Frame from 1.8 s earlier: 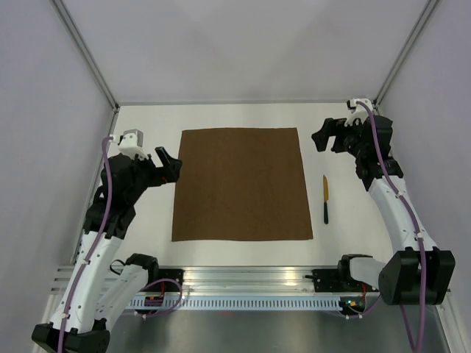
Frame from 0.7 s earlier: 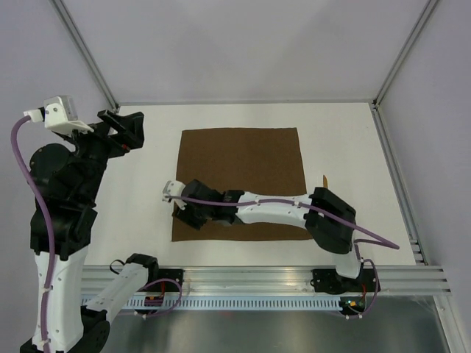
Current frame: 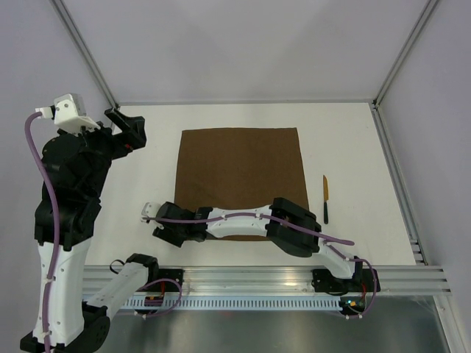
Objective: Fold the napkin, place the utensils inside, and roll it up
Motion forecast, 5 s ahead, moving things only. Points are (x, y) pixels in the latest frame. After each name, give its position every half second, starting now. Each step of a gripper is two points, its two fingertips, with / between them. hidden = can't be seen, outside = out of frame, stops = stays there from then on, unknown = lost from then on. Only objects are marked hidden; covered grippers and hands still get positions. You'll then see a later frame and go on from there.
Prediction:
brown cloth napkin: (241, 185) (241, 185) (241, 185) (241, 185) (241, 185) (241, 186) (240, 187) (241, 185) (245, 182) (254, 175) (260, 170)
robot's left gripper: (112, 127)/(142, 117) (114, 129)/(143, 119) (115, 130)/(144, 121) (116, 130)/(145, 121) (118, 133)/(147, 123) (119, 134)/(148, 124) (120, 133)/(148, 124) (120, 132)/(148, 122) (124, 129)/(152, 120) (129, 126)/(156, 117) (131, 125)/(159, 117)
robot's right gripper: (171, 238)/(176, 225) (173, 238)/(178, 226) (173, 239)/(179, 226) (170, 243)/(176, 229) (171, 243)/(176, 232) (175, 242)/(178, 235) (177, 239)/(177, 239) (174, 228)/(174, 228) (195, 190)/(195, 190) (234, 154)/(234, 154) (258, 142)/(258, 142)

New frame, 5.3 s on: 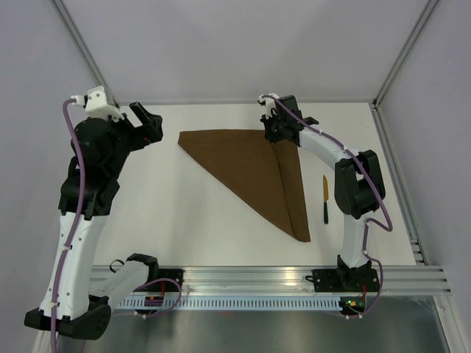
brown cloth napkin: (262, 168) (264, 167) (265, 165) (266, 163) stops
robot's left gripper: (132, 125)/(159, 117) (133, 125)/(161, 117) (135, 124)/(162, 116) (138, 123)/(164, 115) (138, 123)/(165, 115) (138, 122)/(165, 115) (138, 122)/(165, 115) (138, 122)/(165, 115) (140, 124)/(166, 116) (142, 126)/(168, 119) (146, 132)/(172, 125)
robot's right gripper: (267, 136)/(267, 136) (277, 132)/(277, 132) (283, 126)/(283, 126) (291, 125)/(291, 125) (289, 124)/(289, 124) (289, 120)/(289, 120) (289, 118)/(289, 118) (293, 122)/(293, 122) (296, 122)/(296, 122) (298, 125)/(299, 125) (310, 142)/(324, 140)

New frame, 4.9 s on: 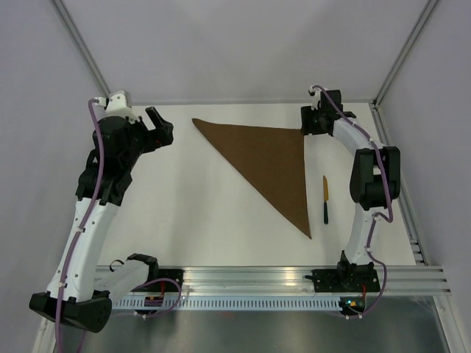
knife with orange blade and dark handle: (325, 199) (325, 199) (325, 199) (326, 199) (322, 191) (314, 171) (287, 156) (250, 165) (247, 169) (243, 169) (242, 171)
robot's left gripper: (145, 132)/(171, 124) (153, 133)/(177, 126) stops
robot's right gripper: (303, 131)/(317, 129) (327, 188)/(338, 186) (321, 204)/(331, 201) (324, 207)/(328, 206) (324, 201)/(324, 201) (322, 178)/(322, 178) (285, 158)/(285, 158) (256, 173)/(256, 173) (251, 176)/(251, 176) (249, 173)/(249, 173) (247, 175)/(247, 175)

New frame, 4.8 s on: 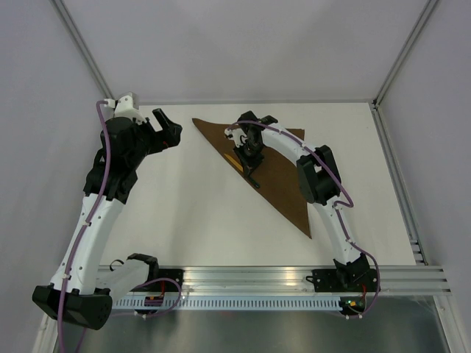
brown cloth napkin: (269, 163) (269, 163) (269, 163) (269, 163) (269, 163) (269, 163) (269, 162) (269, 162) (268, 161) (265, 156) (262, 154)
robot's left gripper: (155, 133)/(179, 127) (157, 133)/(181, 127) (203, 146)/(226, 151) (275, 202)/(288, 227) (296, 225)/(300, 247) (306, 229)/(309, 244) (308, 235)/(309, 238) (309, 236)/(309, 236) (306, 216)/(306, 216) (275, 171)/(275, 171) (256, 164)/(256, 164)
robot's right gripper: (247, 175)/(247, 175) (243, 175)/(249, 171) (265, 132)/(274, 129) (320, 135)/(329, 136) (325, 131)/(334, 133) (326, 133)/(334, 134) (326, 133)/(333, 134) (327, 133)/(333, 134) (327, 133)/(333, 134) stops

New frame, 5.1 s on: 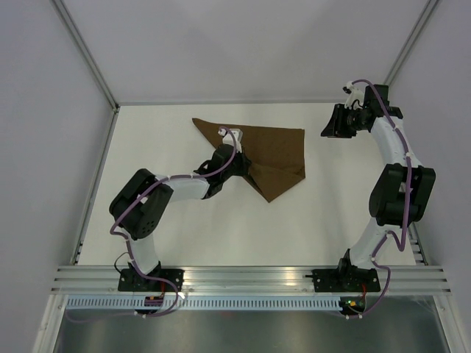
knife with orange blade and dark handle: (242, 171) (242, 171) (242, 171) (242, 171) (242, 171) (242, 171) (242, 171) (242, 171) (244, 175) (247, 179) (249, 182)
robot's left gripper: (250, 162)/(250, 162) (239, 153)/(239, 153) (233, 147)/(233, 147) (230, 150)/(230, 150) (209, 143)/(218, 138) (194, 123)/(202, 117) (195, 130)/(202, 124) (199, 127)/(199, 127) (196, 136)/(196, 136) (191, 150)/(191, 150) (188, 162)/(188, 162)
robot's right gripper: (322, 134)/(328, 135) (321, 134)/(326, 135) (319, 134)/(324, 135) (318, 136)/(323, 136) (315, 136)/(321, 136) (299, 141)/(305, 140) (298, 142)/(303, 142) (294, 143)/(299, 143) (281, 153)/(285, 151) (262, 165)/(266, 162) (246, 173)/(250, 170)

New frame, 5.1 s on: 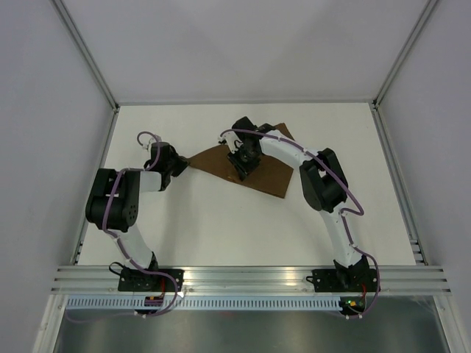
brown cloth napkin: (255, 160) (257, 160) (262, 161) (265, 161) (266, 161) (267, 161) (267, 161) (268, 162) (270, 165) (273, 170) (274, 174)
robot's left gripper: (188, 161)/(188, 161) (196, 152)/(196, 152) (235, 141)/(235, 141) (260, 167)/(260, 167) (270, 184)/(270, 184) (274, 186)/(275, 188) (279, 186)/(282, 191) (282, 189)/(283, 191) (284, 193)/(285, 195) (288, 201)/(290, 204) (290, 201)/(294, 208)
robot's right gripper: (242, 178)/(246, 175) (242, 177)/(246, 174) (262, 143)/(267, 140) (281, 152)/(286, 149) (286, 157)/(291, 154) (288, 161)/(293, 159) (292, 165)/(297, 162) (295, 169)/(300, 167) (296, 171)/(301, 169) (295, 176)/(300, 174) (295, 178)/(300, 176)

